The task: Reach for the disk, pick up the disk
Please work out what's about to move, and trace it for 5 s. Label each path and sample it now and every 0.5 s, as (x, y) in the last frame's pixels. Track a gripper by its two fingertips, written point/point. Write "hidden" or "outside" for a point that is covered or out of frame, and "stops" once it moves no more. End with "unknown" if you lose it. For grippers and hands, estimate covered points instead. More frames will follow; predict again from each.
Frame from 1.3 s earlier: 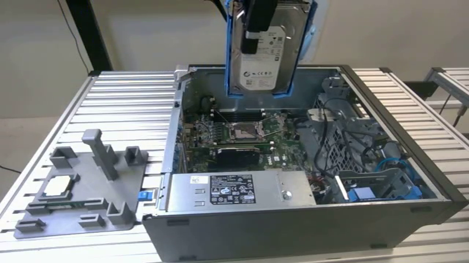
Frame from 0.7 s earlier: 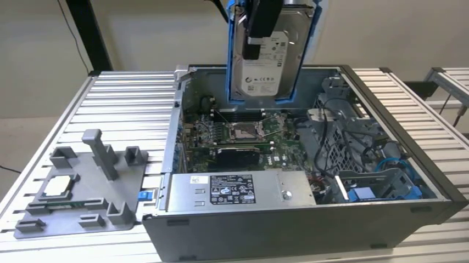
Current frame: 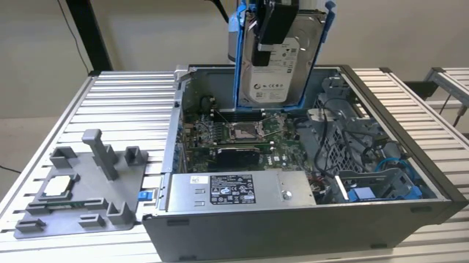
hard disk in blue caddy: (279, 61) (292, 66) (304, 71) (314, 76) (326, 81) (337, 86) (348, 90) (359, 96) (370, 101) (380, 107) (388, 110)
gripper: (257, 62)/(257, 62) (269, 66)/(269, 66) (280, 71)/(280, 71) (292, 76)/(292, 76) (303, 80)/(303, 80) (314, 84)/(314, 84) (324, 89)/(324, 89) (337, 95)/(337, 95) (349, 102)/(349, 102) (359, 107)/(359, 107) (367, 110)/(367, 110)

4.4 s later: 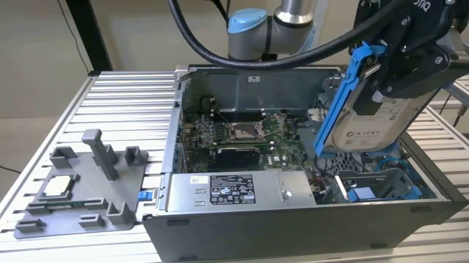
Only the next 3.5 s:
hard disk in blue caddy: (379, 106) (386, 109) (392, 112) (399, 114) (411, 115) (420, 120) (428, 126) (435, 131)
gripper: (357, 106)/(357, 106) (366, 109)/(366, 109) (373, 112)/(373, 112) (378, 113)/(378, 113) (389, 114)/(389, 114) (406, 117)/(406, 117) (416, 124)/(416, 124) (422, 130)/(422, 130)

